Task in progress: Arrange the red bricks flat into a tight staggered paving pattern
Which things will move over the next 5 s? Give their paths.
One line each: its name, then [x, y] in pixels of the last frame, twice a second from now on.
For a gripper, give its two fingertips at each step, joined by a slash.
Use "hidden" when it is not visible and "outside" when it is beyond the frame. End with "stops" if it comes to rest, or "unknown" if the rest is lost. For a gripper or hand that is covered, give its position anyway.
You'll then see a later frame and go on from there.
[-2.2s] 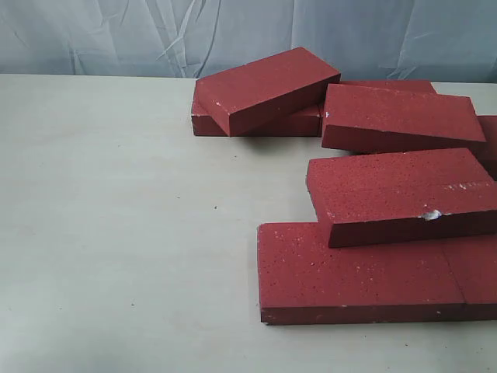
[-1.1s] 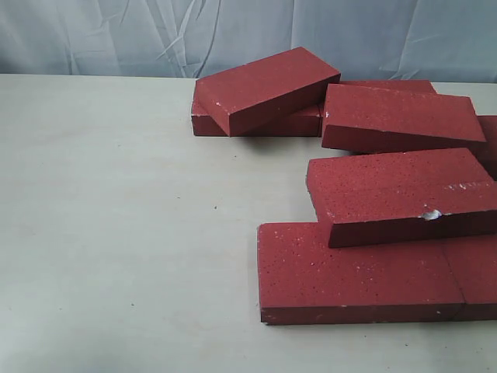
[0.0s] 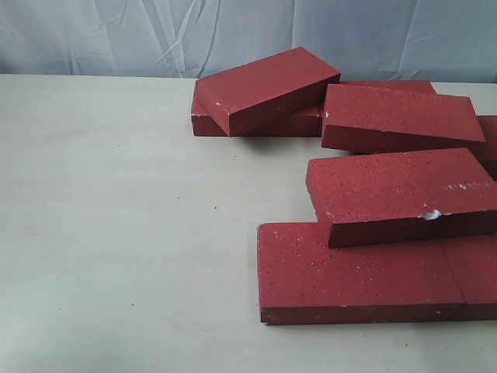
red brick with white chip: [405, 196] [405, 196] [405, 196] [405, 196] [405, 196] [405, 196] [405, 196] [411, 202] [418, 211] [435, 235] [435, 235]
robot's right gripper: outside outside outside outside outside [488, 132]/[488, 132] [464, 139]/[464, 139] [398, 134]/[398, 134] [385, 163]/[385, 163] [399, 186]/[399, 186] [388, 141]/[388, 141]

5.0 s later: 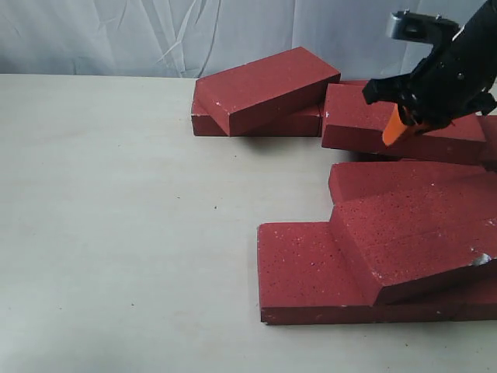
robot's left gripper: outside outside outside outside outside outside outside outside outside [112, 125]/[112, 125] [215, 112]/[216, 112]
robot's right gripper: [388, 141]/[388, 141] [405, 123]/[405, 123] [428, 133]/[428, 133] [426, 124]/[426, 124] [419, 119]/[419, 119] [406, 122]/[406, 122] [427, 117]/[427, 117] [428, 110]/[428, 110] [426, 114]/[426, 114] [426, 106]/[426, 106] [423, 113]/[423, 113]

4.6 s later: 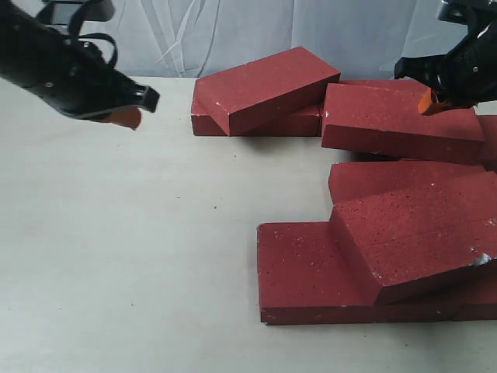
red brick: [401, 122] [401, 122] [401, 122] [401, 122] [401, 122] [398, 116] [389, 101] [379, 85] [282, 99] [200, 147] [178, 171]
robot's left gripper: [137, 121]/[137, 121] [230, 107]/[231, 107] [289, 85]/[289, 85] [311, 89]/[311, 89] [315, 84]/[315, 84] [320, 102]/[320, 102] [320, 99]/[320, 99] [314, 69]/[314, 68] [217, 60]/[217, 60] [112, 139]/[112, 139] [86, 175]/[86, 175]
robot's right gripper: [424, 110]/[424, 110] [432, 111]/[432, 111] [478, 102]/[478, 102] outside [488, 136]/[488, 136] [481, 128]/[481, 128] [469, 128]/[469, 128] [476, 88]/[476, 88] [372, 109]/[372, 109] [277, 127]/[277, 127] [256, 173]/[256, 173]

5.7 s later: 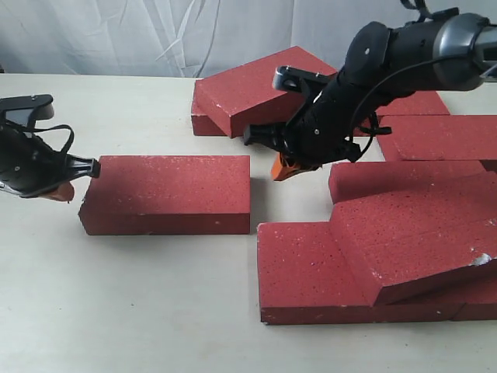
red brick: [167, 195] [168, 192] [170, 188] [171, 185] [173, 173] [175, 167] [176, 165] [178, 162] [179, 161] [179, 161] [194, 159]
robot's left gripper: [72, 196]/[72, 196] [77, 212]/[77, 212] [107, 232]/[107, 232] [108, 221]/[109, 221] [112, 213]/[112, 213] [112, 205]/[112, 205] [116, 197]/[117, 197] [114, 197]/[114, 197] [103, 151]/[103, 151] [86, 164]/[86, 164] [129, 181]/[129, 181]
robot's right gripper: [274, 177]/[274, 177] [229, 200]/[229, 200] [211, 236]/[211, 236] [217, 229]/[217, 229] [226, 211]/[226, 211] [232, 202]/[232, 202] [233, 196]/[233, 196] [234, 192]/[234, 192] [260, 162]/[260, 162] [314, 158]/[314, 158] [306, 160]/[306, 160]

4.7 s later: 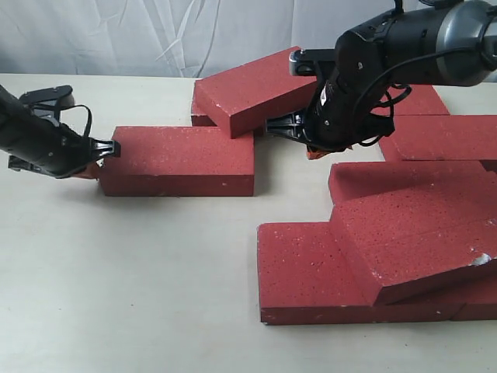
red brick: [179, 161] [204, 159] [229, 156] [237, 154] [244, 152] [250, 150] [251, 148] [259, 148] [287, 148] [314, 148] [325, 149]
red brick: [266, 91] [270, 91] [274, 90] [274, 90] [274, 90] [274, 90] [274, 90] [274, 90] [278, 90] [282, 90] [284, 92]
robot's left gripper: [96, 173]/[96, 173] [144, 182]/[144, 182] [156, 179]/[156, 178] [164, 156]/[164, 156] [174, 160]/[174, 160] [176, 160]/[176, 160] [181, 158]/[181, 158] [192, 160]/[193, 160] [226, 157]/[226, 156] [241, 159]/[241, 159] [255, 162]/[255, 161]
robot's right gripper: [312, 155]/[312, 155] [297, 170]/[297, 170] [294, 190]/[294, 190] [289, 185]/[289, 185] [288, 178]/[288, 178] [294, 179]/[294, 179] [291, 177]/[291, 177] [295, 173]/[295, 173] [302, 149]/[302, 149] [364, 126]/[364, 126] [365, 126]/[365, 126]

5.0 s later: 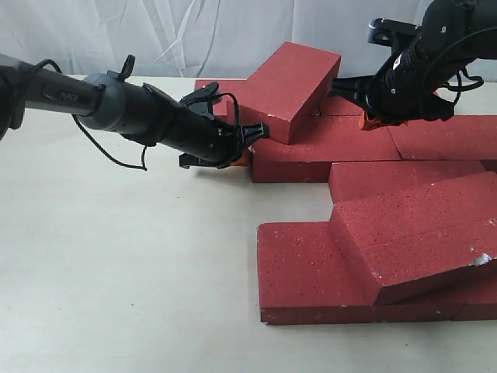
robot's left gripper: [255, 162]/[255, 161] [243, 170]/[243, 170] [217, 172]/[217, 172] [193, 165]/[193, 165] [108, 158]/[109, 158] outside outside outside [19, 129]/[19, 129] [84, 161]/[84, 161] [115, 174]/[115, 174]
robot's right gripper: [365, 126]/[365, 126] [368, 135]/[368, 135] [383, 143]/[383, 143] [398, 140]/[398, 140] [400, 129]/[400, 129] [389, 136]/[389, 136] [411, 173]/[411, 173] [453, 157]/[453, 157] outside outside outside

